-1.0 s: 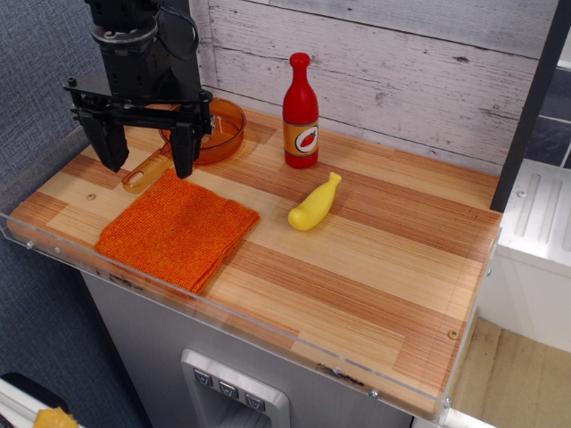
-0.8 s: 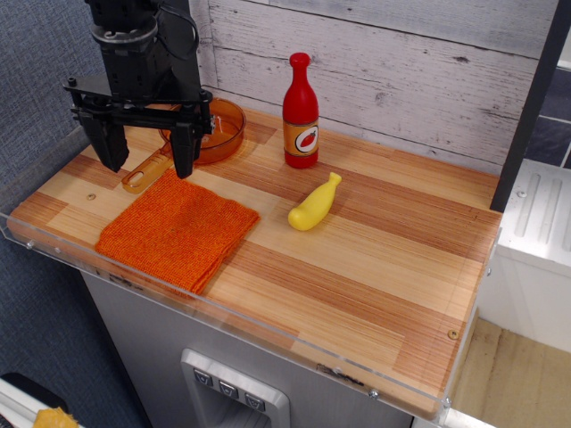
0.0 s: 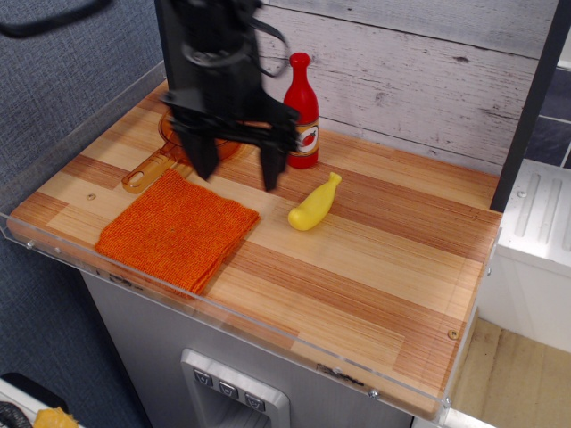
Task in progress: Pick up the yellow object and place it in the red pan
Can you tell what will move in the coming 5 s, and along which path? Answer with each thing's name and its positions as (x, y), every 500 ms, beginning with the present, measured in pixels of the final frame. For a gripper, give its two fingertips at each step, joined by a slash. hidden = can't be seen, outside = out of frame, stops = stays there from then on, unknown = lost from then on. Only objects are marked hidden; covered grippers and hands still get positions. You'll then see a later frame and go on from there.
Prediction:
yellow toy banana: (316, 204) (316, 204) (316, 204) (305, 203) (302, 201) (237, 173) (173, 145) (176, 130) (178, 114) (175, 118) (187, 126)
black two-finger gripper: (205, 179)/(269, 190) (248, 193)/(306, 208) (268, 207)/(323, 226) (280, 213)/(314, 225) (282, 212)/(308, 223) (217, 186)/(247, 194) (153, 160)/(186, 165) (157, 144)/(187, 148) (161, 128)/(189, 130) (153, 135)/(201, 136) (147, 130)/(203, 132)

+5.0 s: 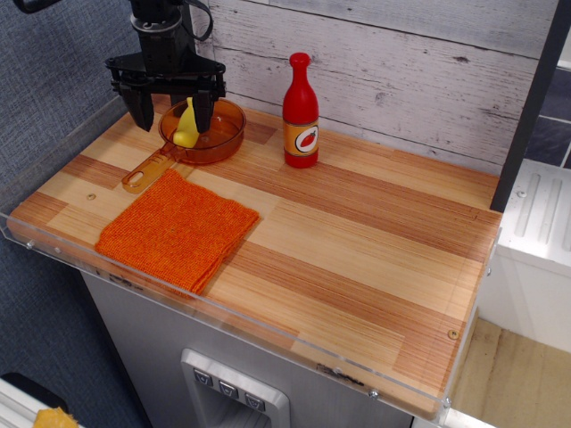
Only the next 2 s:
black two-finger gripper: (147, 130)/(203, 132) (138, 120)/(196, 122) (130, 135)/(194, 136) (198, 188)/(269, 198) (273, 251)/(348, 272)

